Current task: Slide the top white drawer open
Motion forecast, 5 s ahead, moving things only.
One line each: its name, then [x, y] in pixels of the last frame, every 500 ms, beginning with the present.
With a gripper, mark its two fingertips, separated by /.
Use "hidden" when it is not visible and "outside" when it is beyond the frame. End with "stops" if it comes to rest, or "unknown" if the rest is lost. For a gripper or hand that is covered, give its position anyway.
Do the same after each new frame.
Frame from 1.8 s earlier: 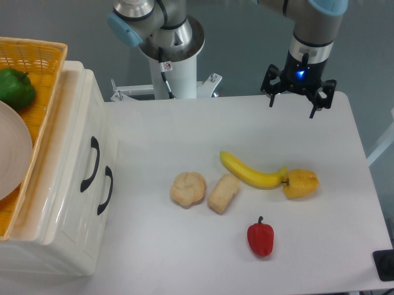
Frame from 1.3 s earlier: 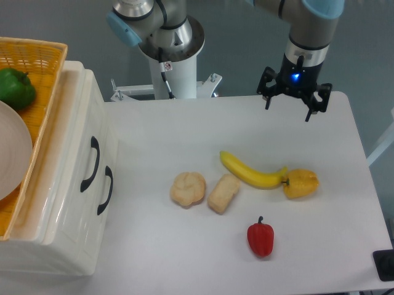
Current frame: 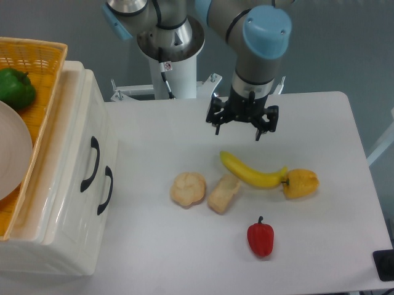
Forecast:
gripper: [253, 138]/[216, 134] [231, 148]/[193, 149] [204, 153]/[166, 157] [173, 161]/[134, 162] [162, 163]/[123, 160] [153, 166]/[114, 159] [149, 168]/[110, 164] [144, 168]/[105, 164] [137, 168]/[97, 163] [133, 168]/[94, 162] [132, 168]/[94, 162]

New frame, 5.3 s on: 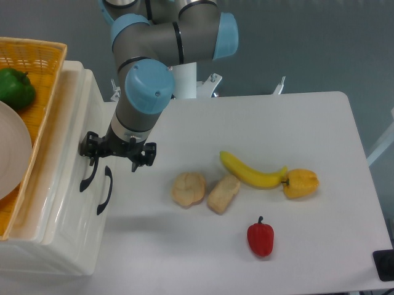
white drawer with black handle: [38, 162] [37, 162] [38, 162] [45, 162] [56, 163] [67, 163] [77, 163] [88, 163] [98, 163] [102, 164] [103, 164]
gripper: [132, 169]/[94, 163] [131, 168]/[93, 163] [133, 170]/[95, 164] [143, 169]/[105, 165] [153, 170]/[115, 167] [164, 171]/[127, 169] [174, 171]/[136, 168] [185, 170]/[148, 165] [195, 170]/[158, 165] [200, 171]/[164, 166] [199, 172]/[163, 167]

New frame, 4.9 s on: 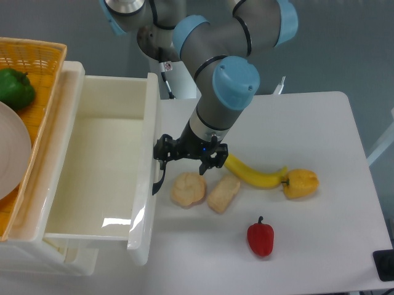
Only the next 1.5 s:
gripper: [199, 172]/[163, 167] [199, 170]/[163, 166] [200, 168]/[164, 164] [223, 171]/[186, 161]

